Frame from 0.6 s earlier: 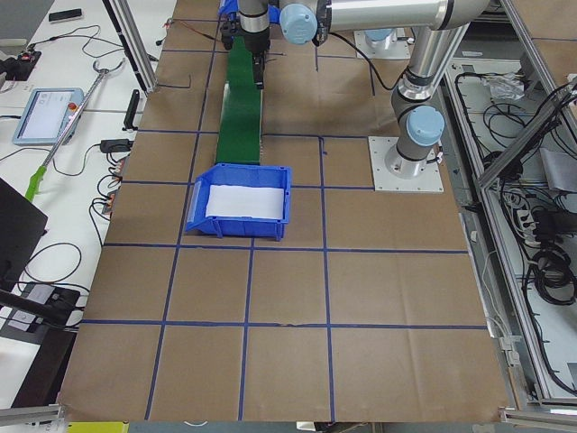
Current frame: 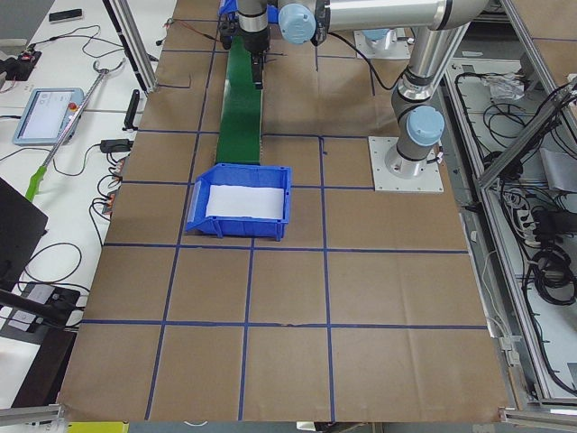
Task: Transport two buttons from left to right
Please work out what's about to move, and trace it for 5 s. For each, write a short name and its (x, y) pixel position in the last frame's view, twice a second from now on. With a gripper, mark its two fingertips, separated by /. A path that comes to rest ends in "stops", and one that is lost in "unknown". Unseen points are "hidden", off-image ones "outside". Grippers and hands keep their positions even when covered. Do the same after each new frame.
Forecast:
robot's right gripper: outside outside (248, 3)/outside (246, 1)/outside outside outside outside outside outside stops

